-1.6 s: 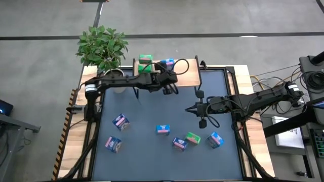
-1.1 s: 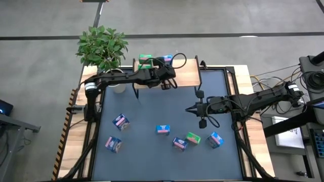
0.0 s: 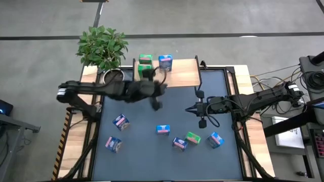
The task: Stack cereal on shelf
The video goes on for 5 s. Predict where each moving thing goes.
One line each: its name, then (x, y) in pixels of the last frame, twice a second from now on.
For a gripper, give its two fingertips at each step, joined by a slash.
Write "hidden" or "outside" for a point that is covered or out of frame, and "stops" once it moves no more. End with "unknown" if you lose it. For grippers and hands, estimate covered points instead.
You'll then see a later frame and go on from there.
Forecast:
robot's left gripper: (167, 84)/(167, 84) (154, 102)/(154, 102) (146, 100)/(146, 100) (146, 100)/(146, 100) (147, 100)/(147, 100) (147, 100)/(147, 100) (147, 100)/(147, 100) (146, 102)/(146, 102) (123, 114)/(123, 115) (115, 116)/(120, 122) (117, 118)/(122, 124)
robot's right gripper: (185, 110)/(185, 110) (182, 96)/(182, 96) (169, 70)/(169, 70) (162, 56)/(162, 56) (163, 55)/(163, 55) (164, 54)/(164, 54) (163, 53)/(163, 53) (165, 61)/(165, 61) (168, 87)/(168, 87) (168, 90)/(168, 90) (168, 91)/(168, 91)

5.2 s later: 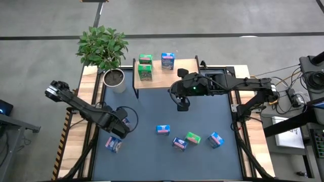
dark blue cereal box: (123, 123) (126, 123) (142, 120) (152, 113) (156, 110) (157, 110) (161, 102) (168, 90) (177, 79) (186, 69) (186, 68)
robot's left gripper: (117, 118)/(122, 123) (120, 120)/(123, 124) (134, 115)/(135, 120) (146, 109)/(147, 114) (152, 108)/(153, 113) (154, 108)/(155, 113) (152, 102)/(154, 111) (147, 107)/(148, 116) (150, 110)/(151, 119) (150, 112)/(151, 120) (150, 114)/(151, 121)
robot's right gripper: (168, 91)/(168, 91) (169, 92)/(169, 92) (169, 104)/(169, 104) (162, 112)/(161, 106) (159, 114)/(158, 103) (159, 112)/(157, 105) (161, 107)/(160, 102) (178, 76)/(179, 71) (185, 68)/(188, 65) (185, 71)/(188, 66) (189, 69)/(193, 64)

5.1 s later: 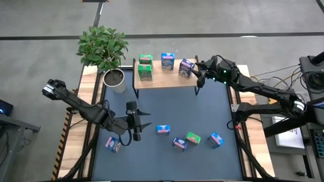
dark blue cereal box: (186, 68) (186, 68) (186, 68) (186, 68) (187, 66) (185, 64) (183, 62) stops
robot's right gripper: (191, 69)/(194, 64) (186, 80)/(189, 74) (182, 81)/(186, 75) (185, 77)/(185, 76) (185, 75)/(185, 75) (180, 71)/(180, 70) (179, 70)/(179, 70) (181, 61)/(181, 61) (178, 55)/(179, 54) (180, 56)/(180, 56) (181, 57)/(182, 57)

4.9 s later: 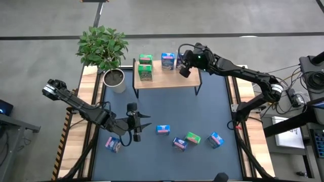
robot's left gripper: (150, 117)/(151, 122) (150, 117)/(151, 122) (150, 117)/(151, 122) (150, 117)/(151, 122) (150, 117)/(151, 122) (150, 117)/(151, 122) (150, 117)/(151, 122) (150, 117)/(151, 122) (150, 117)/(151, 122) (150, 117)/(151, 122) (154, 123)/(155, 129)
robot's right gripper: (181, 57)/(181, 57) (184, 55)/(184, 55) (181, 55)/(181, 55) (183, 55)/(183, 55) (184, 54)/(184, 54) (182, 65)/(182, 64) (183, 67)/(183, 67) (185, 66)/(185, 65) (187, 64)/(187, 64) (186, 65)/(186, 65) (183, 90)/(183, 90)

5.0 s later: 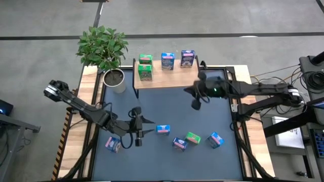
light blue cereal box: (163, 130) (163, 130) (162, 129) (161, 127) (160, 124) (158, 120) (156, 116) (161, 96) (166, 77) stops
robot's left gripper: (154, 123)/(155, 129) (159, 124)/(161, 135) (161, 125)/(161, 135) (161, 128)/(161, 132) (155, 117)/(156, 122) (154, 113)/(155, 118) (154, 113)/(155, 118) (149, 108)/(151, 115) (145, 107)/(146, 114) stops
robot's right gripper: (183, 90)/(183, 90) (185, 98)/(185, 98) (184, 99)/(184, 99) (181, 102)/(181, 102) (173, 115)/(172, 108) (163, 120)/(161, 110) (160, 117)/(159, 112) (163, 107)/(162, 103) (169, 74)/(169, 71) (168, 74)/(169, 70) (170, 71)/(171, 66)

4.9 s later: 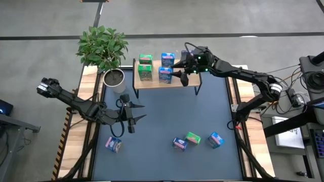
robot's left gripper: (145, 107)/(146, 114) (145, 106)/(147, 114) (145, 106)/(147, 114) (145, 106)/(147, 114) (145, 106)/(147, 114) (145, 106)/(147, 114) (145, 107)/(147, 114) (143, 122)/(145, 128) (111, 134)/(119, 141) (106, 139)/(115, 145) (109, 141)/(114, 146)
robot's right gripper: (170, 73)/(170, 67) (165, 68)/(165, 66) (166, 70)/(166, 70) (167, 68)/(167, 68) (177, 75)/(177, 75) (175, 70)/(175, 70) (178, 77)/(178, 77) (177, 99)/(177, 99) (177, 101)/(177, 101) stops

